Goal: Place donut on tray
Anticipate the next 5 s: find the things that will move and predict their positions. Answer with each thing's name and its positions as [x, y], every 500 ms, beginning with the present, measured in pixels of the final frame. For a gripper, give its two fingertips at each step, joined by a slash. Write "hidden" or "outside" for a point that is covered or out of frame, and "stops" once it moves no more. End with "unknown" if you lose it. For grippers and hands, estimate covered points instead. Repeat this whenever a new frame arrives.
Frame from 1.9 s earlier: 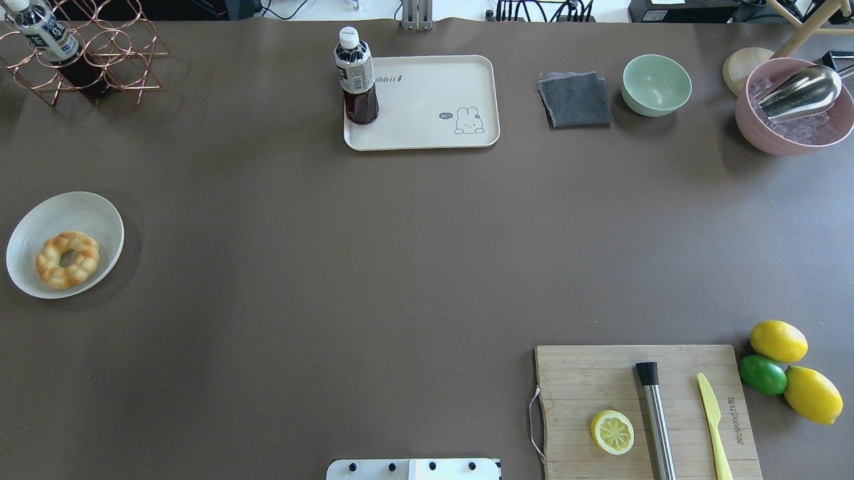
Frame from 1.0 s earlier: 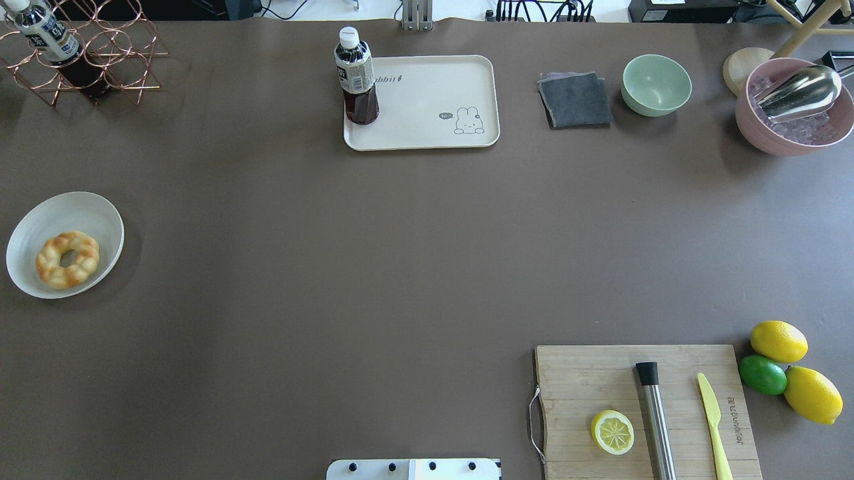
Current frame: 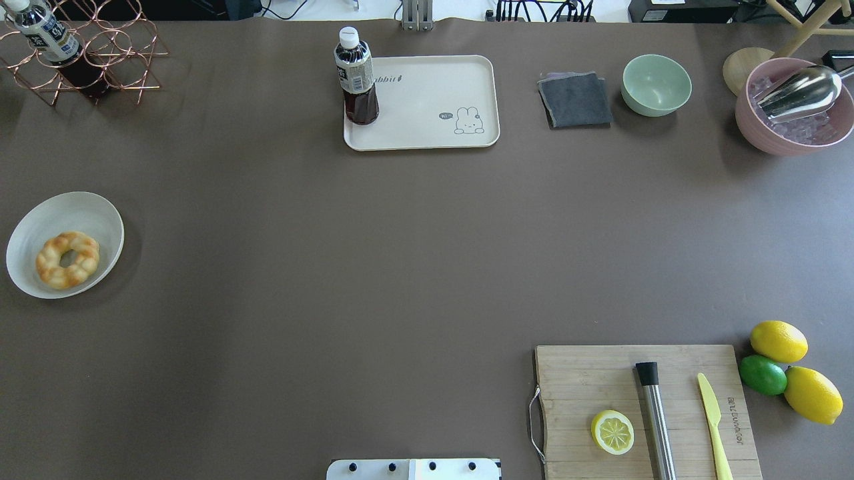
robot's left gripper: outside outside outside outside outside outside/[14, 247] outside/[28, 239] [8, 234]/[26, 238] [10, 235]/[25, 238] [13, 237]/[22, 238] [21, 237]/[22, 238]

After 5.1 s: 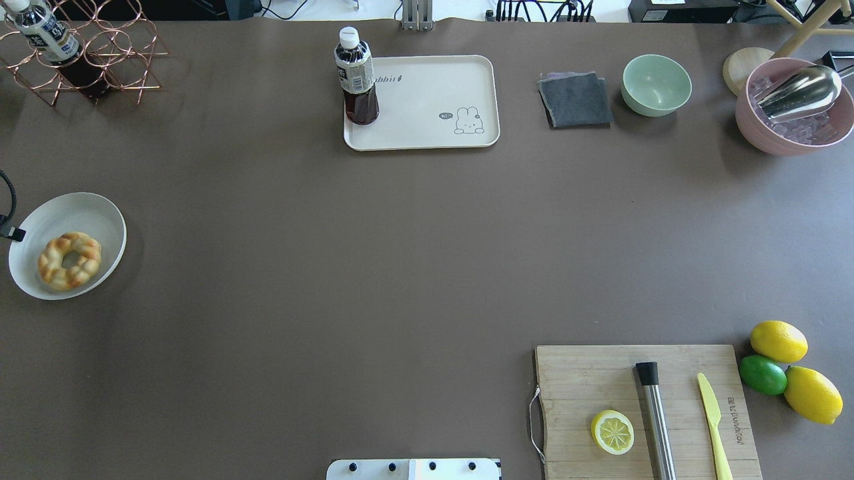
white round plate: [68, 247] [96, 226] [163, 161] [249, 146] [364, 158] [405, 177] [420, 180] [436, 183] [448, 186] stops
golden twisted donut: [69, 261] [99, 240] [169, 174] [251, 156] [354, 162] [392, 178] [407, 181] [422, 184] [434, 187] [436, 187] [441, 184]
robot's left gripper: [25, 236]/[26, 237] [57, 213]/[58, 213] [134, 170]/[135, 169] [234, 164]/[235, 163] [313, 190]/[315, 189] [362, 206]/[363, 205] [375, 208]/[376, 208] [380, 208]/[381, 207] [381, 207]/[383, 207] [384, 207]/[385, 206] [386, 209]/[392, 207]
robot's right gripper: outside outside [820, 126]/outside [718, 101]/[759, 112] [609, 105]/[652, 118] [528, 128]/[572, 140] [488, 171]/[529, 182] [489, 186]/[526, 196] [508, 192]/[518, 195] [517, 195]/[518, 195] [516, 195]/[518, 196]

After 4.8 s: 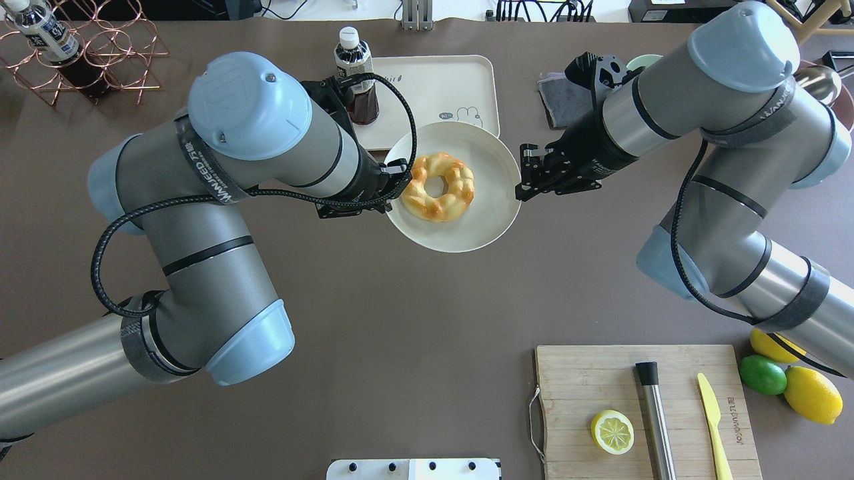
white round plate: [451, 187] [458, 178] [466, 169] [473, 160] [467, 105] [453, 85] [440, 87] [434, 87] [431, 85] [435, 83] [439, 90]
golden twisted donut: [438, 187] [448, 179] [458, 171] [468, 163] [463, 109] [451, 89] [439, 89] stops
robot's left gripper: [387, 207]/[389, 207] [368, 216]/[405, 200] [351, 213]/[407, 189] [337, 195]/[393, 168] [308, 195]/[363, 166] [281, 199]/[337, 170] [273, 201]/[327, 171] [271, 200]/[326, 171] [271, 199]/[325, 170] [271, 197]/[325, 168] [246, 182]/[304, 157]
robot's right gripper: [517, 195]/[518, 195] [519, 193]/[520, 193] [529, 180]/[530, 180] [536, 168]/[537, 169] [523, 115]/[524, 115] [506, 100]/[507, 100] [481, 107]/[482, 107] [473, 110]/[474, 110] [472, 103]/[473, 104] [459, 99]/[477, 111] [457, 68]/[500, 88]

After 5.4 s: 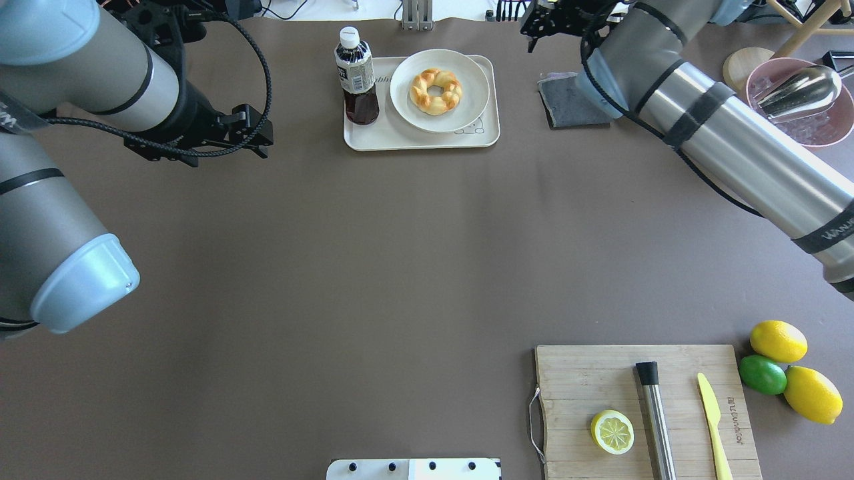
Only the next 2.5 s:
robot's left gripper: [191, 154]/[255, 149] [56, 107]/[123, 124] outside/[1, 158] outside stops
robot's right gripper: [542, 51]/[591, 60] [694, 58]/[743, 59] [814, 96]/outside outside outside outside

